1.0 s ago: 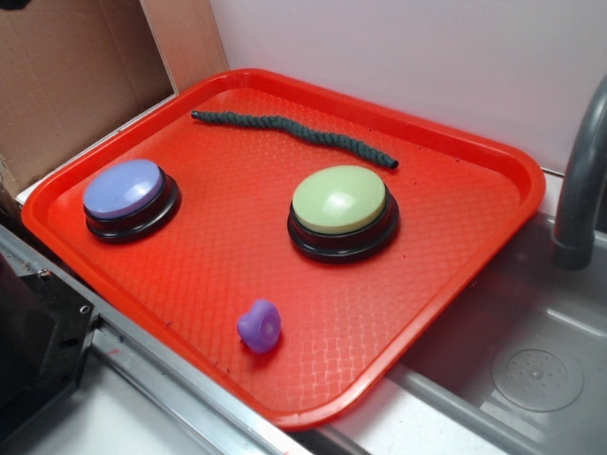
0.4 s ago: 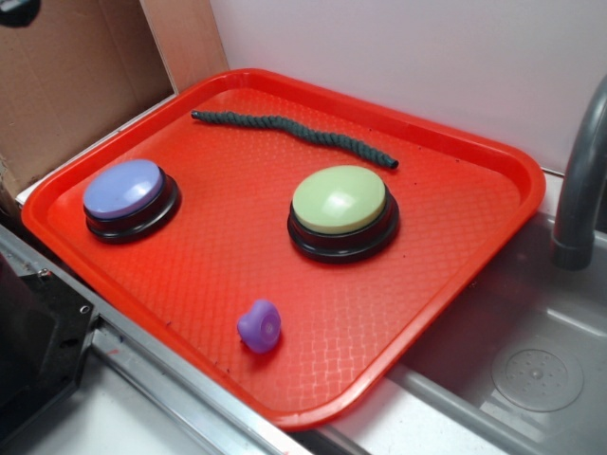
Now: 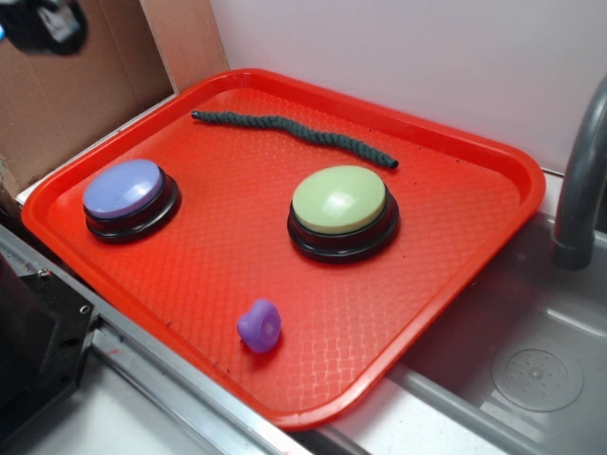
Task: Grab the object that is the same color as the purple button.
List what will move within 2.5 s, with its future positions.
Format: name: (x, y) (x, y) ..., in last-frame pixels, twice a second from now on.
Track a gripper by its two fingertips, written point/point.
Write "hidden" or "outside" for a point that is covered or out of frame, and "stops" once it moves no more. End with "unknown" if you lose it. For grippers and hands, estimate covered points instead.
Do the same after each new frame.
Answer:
robot's right gripper: (8, 43)/(68, 49) (93, 156)/(172, 164) (183, 266)/(266, 271) (225, 319)/(305, 332) (244, 329)/(314, 343) (270, 333)/(307, 341)

